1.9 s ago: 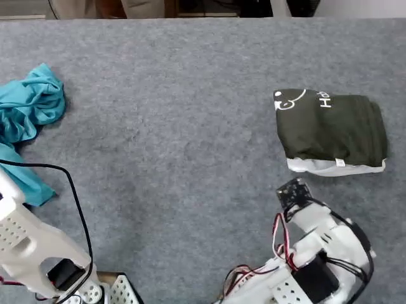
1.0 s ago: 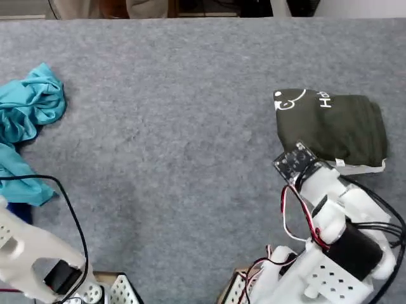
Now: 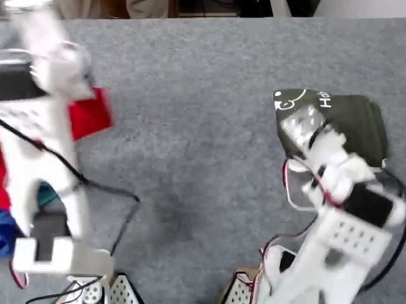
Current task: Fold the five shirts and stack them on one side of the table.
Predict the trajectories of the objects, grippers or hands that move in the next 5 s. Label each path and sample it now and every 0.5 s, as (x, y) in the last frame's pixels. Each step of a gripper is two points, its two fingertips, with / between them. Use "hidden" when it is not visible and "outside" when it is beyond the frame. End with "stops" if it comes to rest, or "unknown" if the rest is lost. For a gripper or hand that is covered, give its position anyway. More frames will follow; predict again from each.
red t-shirt: (48, 143) (106, 161) (149, 176) (143, 175) (179, 158) (205, 148) (206, 148) (204, 146) (197, 148) (140, 165) (138, 167)
left gripper: (77, 95)/(85, 94) (105, 128)/(123, 119) (103, 161)/(128, 146) (48, 183)/(68, 167) (59, 189)/(79, 176) (112, 195)/(138, 187) (181, 217)/(200, 215) (197, 213)/(205, 214) (152, 185)/(157, 185) (69, 190)/(73, 189) (67, 204)/(74, 202)
right gripper: (311, 193)/(316, 189) (260, 154)/(262, 145) (194, 136)/(190, 124) (153, 154)/(140, 147) (216, 129)/(210, 126) (263, 111)/(256, 102) (269, 102)/(266, 95) (270, 100)/(268, 94) (269, 100)/(266, 94) (192, 120)/(188, 114) (200, 123)/(197, 119)

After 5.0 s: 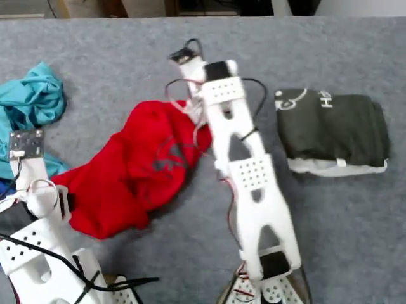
red t-shirt: (138, 167) (152, 166) (164, 165) (163, 164) (161, 166) (159, 174) (162, 181) (164, 182) (165, 182) stops
left gripper: (67, 204)/(74, 202) (102, 209)/(114, 208) (136, 215)/(155, 216) (141, 210)/(149, 209) (114, 182)/(121, 181) (70, 192)/(75, 190) (59, 210)/(64, 207) (62, 217)/(67, 215) (63, 219)/(68, 217) stops
right gripper: (200, 123)/(197, 119) (226, 131)/(222, 127) (245, 135)/(242, 131) (240, 125)/(237, 122) (240, 131)/(237, 127) (248, 156)/(245, 152) (259, 167)/(256, 160) (220, 151)/(214, 142) (164, 144)/(157, 138) (151, 153)/(147, 149) (187, 128)/(183, 124)

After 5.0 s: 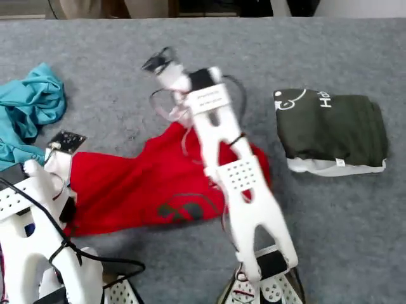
red t-shirt: (167, 180) (173, 163) (170, 153) (167, 148) (165, 143) (165, 146) stops
left gripper: (66, 219)/(71, 217) (88, 151)/(93, 148) (96, 114)/(102, 112) (86, 104)/(91, 101) (75, 93)/(81, 91) (75, 99)/(100, 96) (71, 108)/(84, 113) (69, 111)/(96, 138) (71, 106)/(86, 115) (74, 103)/(90, 104) (78, 101)/(93, 93)
right gripper: (187, 128)/(183, 124) (226, 105)/(223, 101) (225, 108)/(221, 105) stops

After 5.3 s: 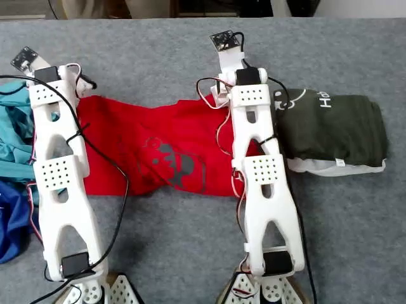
red t-shirt: (166, 148) (167, 148) (167, 149) (170, 150) (173, 151) (176, 152) (176, 152) (175, 152) (176, 148) (177, 120) (186, 81)
left gripper: (80, 99)/(96, 86) (81, 103)/(92, 95) (82, 108)/(88, 105) (87, 121)/(92, 118) (91, 134)/(96, 131) (95, 147)/(101, 144) (96, 146)/(101, 144) (96, 145)/(102, 143) (95, 137)/(101, 135) (77, 96)/(83, 93) (18, 63)/(26, 61)
right gripper: (225, 108)/(221, 105) (225, 108)/(221, 105) (225, 108)/(221, 105) (224, 107)/(221, 104) (224, 105)/(221, 102) (223, 104)/(220, 101) (221, 103)/(218, 100) (218, 103)/(215, 99) (218, 92)/(215, 89) (226, 54)/(222, 50) outside

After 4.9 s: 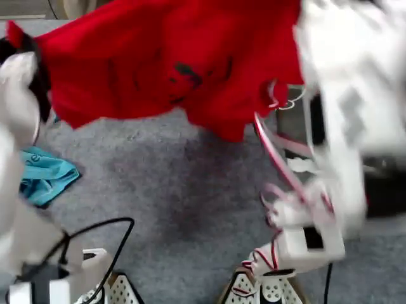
red t-shirt: (174, 63) (232, 152) (200, 134) (181, 126) (181, 132) (179, 144) (180, 150) stops
left gripper: (22, 43)/(30, 41) (0, 143)/(6, 143) (40, 95)/(46, 94) (69, 75)/(75, 73) (79, 98)/(85, 96) (84, 132)/(90, 130) (92, 164)/(97, 162) (95, 175)/(101, 173) (88, 169)/(104, 173) (84, 156)/(98, 159) (81, 142)/(90, 142)
right gripper: outside (405, 41)/(403, 47) (300, 25)/(297, 26) (239, 25)/(235, 22) (244, 49)/(240, 45) (258, 89)/(254, 85) (257, 137)/(253, 133) (255, 158)/(251, 155) (257, 159)/(251, 151) (243, 168)/(236, 159) (224, 180)/(217, 170)

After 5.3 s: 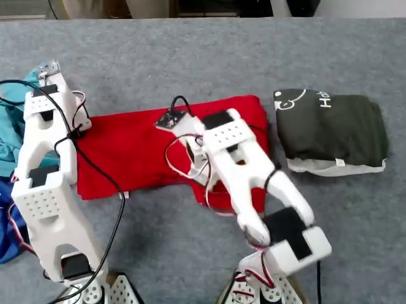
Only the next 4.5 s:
left gripper: (79, 133)/(85, 132) (77, 132)/(83, 130) (76, 132)/(82, 131) (74, 130)/(80, 128) (70, 126)/(76, 123) (61, 120)/(68, 116) (51, 125)/(59, 121) (72, 161)/(78, 158) stops
right gripper: (213, 187)/(206, 177) (217, 190)/(212, 184) (229, 183)/(224, 178) (237, 157)/(232, 152) (241, 122)/(237, 117) (243, 103)/(239, 98) (238, 151)/(232, 144) (235, 205)/(227, 195) (229, 215)/(217, 201) (226, 219)/(209, 203)

